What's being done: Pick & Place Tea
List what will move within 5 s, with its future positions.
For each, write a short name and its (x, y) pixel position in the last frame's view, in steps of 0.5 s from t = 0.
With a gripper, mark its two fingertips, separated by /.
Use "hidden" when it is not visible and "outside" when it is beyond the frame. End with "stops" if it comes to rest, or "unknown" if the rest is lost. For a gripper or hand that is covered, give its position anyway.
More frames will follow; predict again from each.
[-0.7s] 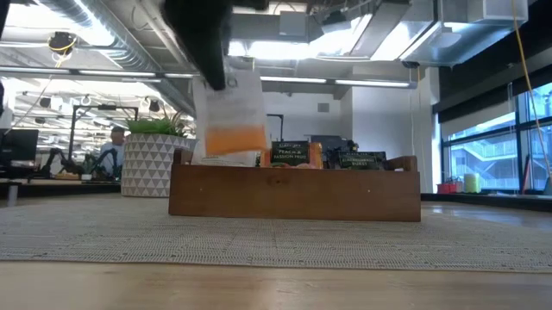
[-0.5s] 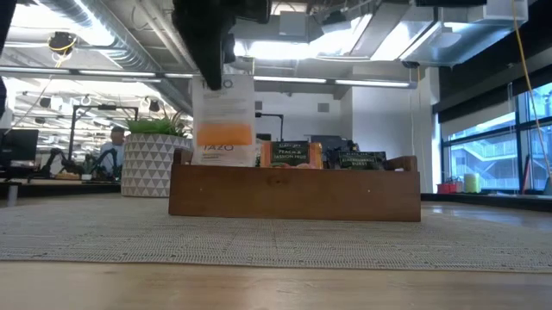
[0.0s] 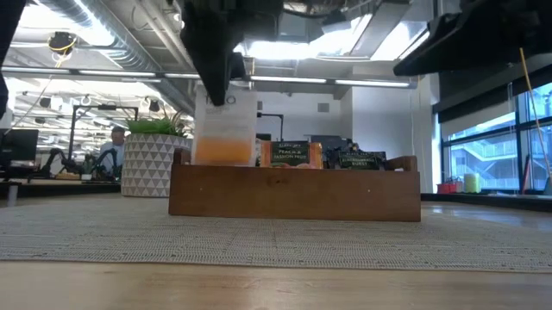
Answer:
white and orange Tazo tea packet: (225, 125) (222, 147) (220, 169) (219, 174) stops
robot's left gripper: (219, 102)/(219, 102) (218, 134)/(218, 134) (211, 151)/(211, 151) (211, 151)/(211, 150) (228, 105)/(224, 100) (204, 69)/(197, 61) (173, 72)/(169, 65) (162, 91)/(160, 85) (158, 106)/(158, 103) stops
robot's right gripper: (405, 69)/(395, 69) (406, 73)/(396, 75) (406, 74)/(397, 76) (406, 74)/(397, 76) (412, 77)/(401, 79) (429, 79)/(422, 85) (446, 70)/(437, 78) (447, 93)/(444, 98) (443, 94)/(438, 99) (498, 71)/(470, 80) (494, 42)/(466, 54)

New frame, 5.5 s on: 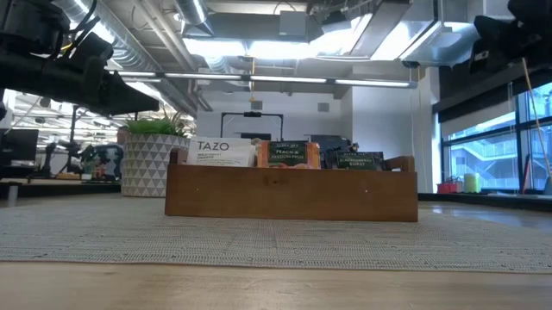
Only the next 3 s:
robot's right gripper: (512, 1)/(477, 19) (479, 29)/(456, 43) (475, 49)/(453, 59) stops

